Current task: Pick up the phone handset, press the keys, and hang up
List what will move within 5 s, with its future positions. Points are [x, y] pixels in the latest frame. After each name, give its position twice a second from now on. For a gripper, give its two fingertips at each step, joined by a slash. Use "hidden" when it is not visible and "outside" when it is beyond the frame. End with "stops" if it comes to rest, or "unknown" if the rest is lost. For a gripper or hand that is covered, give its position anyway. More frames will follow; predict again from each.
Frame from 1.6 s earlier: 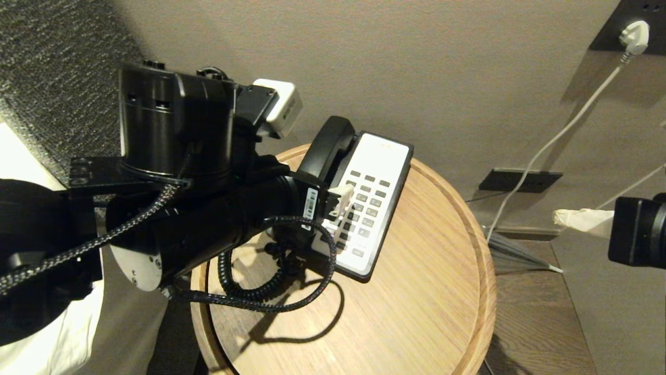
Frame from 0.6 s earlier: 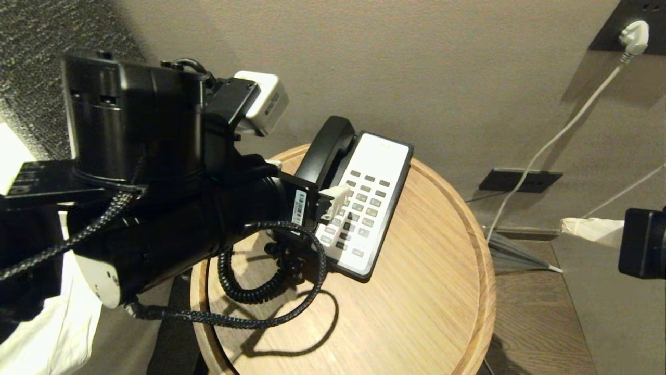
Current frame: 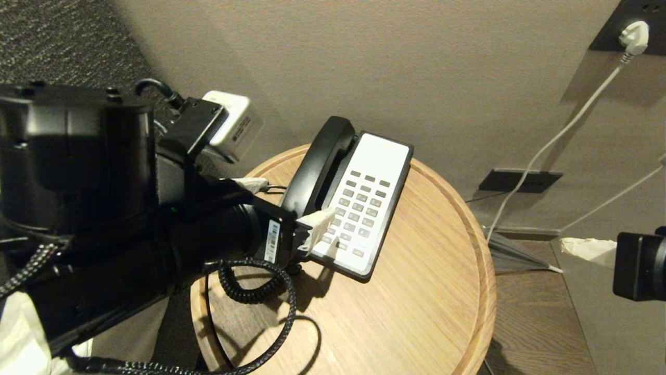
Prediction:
robot's left gripper: [268, 184]/[336, 214] [262, 216]/[299, 236] [274, 241]/[276, 243] [283, 250]/[285, 251] [292, 255]/[295, 257] [297, 257]/[300, 259] [294, 256]/[296, 258] [294, 255]/[296, 257] [297, 254]/[300, 255] [298, 255]/[300, 257] [282, 263]/[284, 265]

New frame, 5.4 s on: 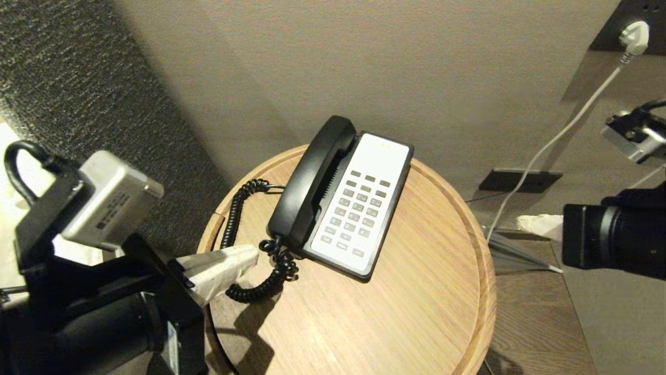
robot's left gripper: [256, 254]/[258, 256] [214, 219]/[217, 220] [188, 210]/[190, 212] [179, 219]/[181, 221] [177, 229]/[179, 231] [174, 236]/[177, 238] [170, 237]/[173, 239] [171, 241]/[173, 244] [171, 247]/[173, 250] [169, 253]/[171, 255] [167, 253]/[169, 255]
robot's right gripper: [515, 215]/[516, 215] [434, 216]/[436, 216] [400, 230]/[401, 230] [370, 238]/[372, 238] [361, 246]/[362, 246] [354, 246]/[356, 245] stops

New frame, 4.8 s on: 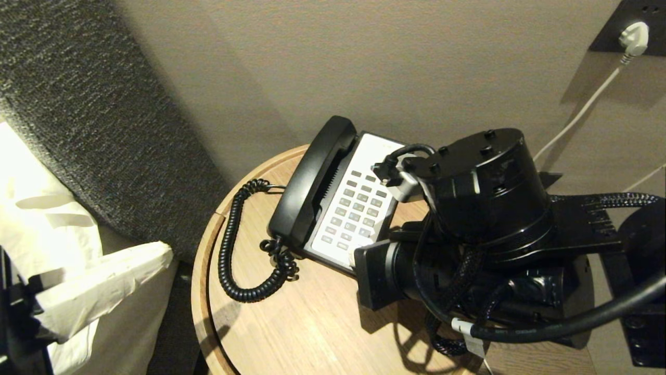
robot's left gripper: [167, 253]/[169, 255] [168, 255]/[170, 258] [169, 256]/[170, 258] [167, 261]/[169, 264] [166, 268]/[168, 271] [164, 273]/[166, 276] [138, 263]/[140, 264] [30, 285]/[33, 285] outside outside outside
robot's right gripper: [349, 248]/[351, 247] [351, 241]/[352, 240] [352, 243]/[353, 243] [352, 240]/[353, 239] [352, 241]/[353, 241] [366, 226]/[368, 226] [380, 214]/[382, 214] [401, 196]/[403, 196] [420, 194]/[422, 194] [433, 191]/[434, 191] [439, 198]/[440, 198]

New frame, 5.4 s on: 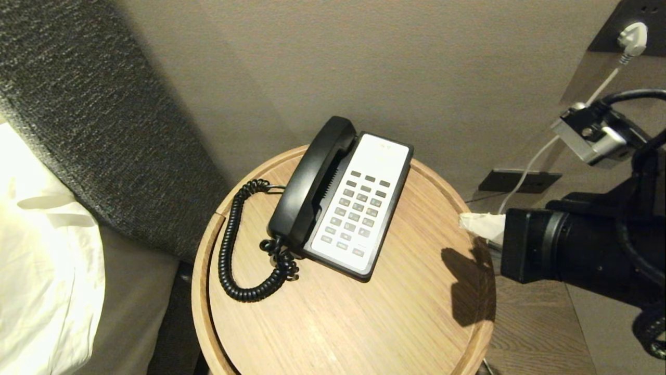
robot's right gripper: [457, 213]/[459, 213] [512, 228]/[513, 228] outside outside outside stops

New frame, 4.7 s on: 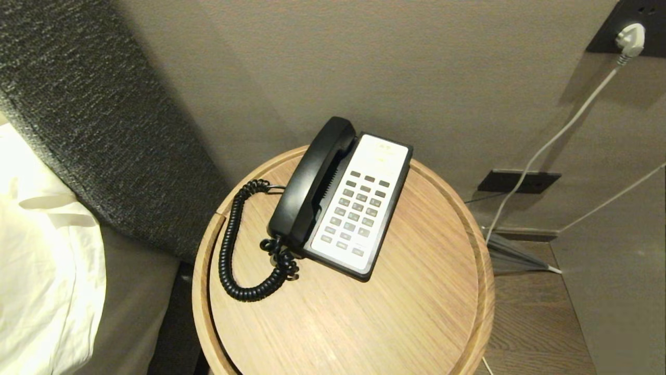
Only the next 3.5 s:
black phone handset: [310, 180] [312, 185] [314, 191] [317, 199] [319, 208] [320, 216] stops

